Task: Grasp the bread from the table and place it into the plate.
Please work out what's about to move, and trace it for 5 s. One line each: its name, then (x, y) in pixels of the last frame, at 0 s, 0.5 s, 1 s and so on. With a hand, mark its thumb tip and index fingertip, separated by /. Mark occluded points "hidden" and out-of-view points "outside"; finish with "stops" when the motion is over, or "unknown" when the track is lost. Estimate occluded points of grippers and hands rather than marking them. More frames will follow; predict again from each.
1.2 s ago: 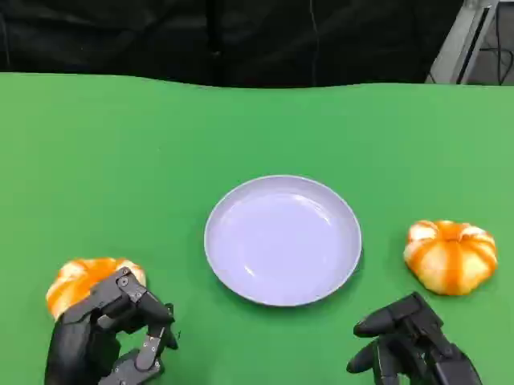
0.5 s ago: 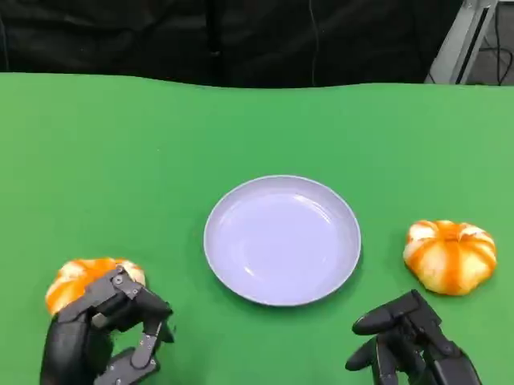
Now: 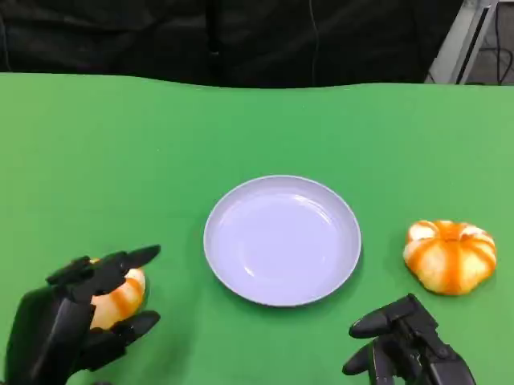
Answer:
orange striped bread: (96, 294) (96, 294) (96, 294) (99, 300) (125, 282) (187, 246) (242, 219) (265, 242) (268, 249) stops
left robot hand: (157, 316)/(159, 248) (144, 315)/(150, 253) (131, 315)/(141, 257) (137, 315)/(139, 279) (158, 303)/(159, 276) (211, 273)/(217, 247) (265, 244)/(273, 218) (270, 267)/(296, 191) (252, 280)/(267, 185) (223, 289)/(225, 200) (163, 303)/(183, 275)

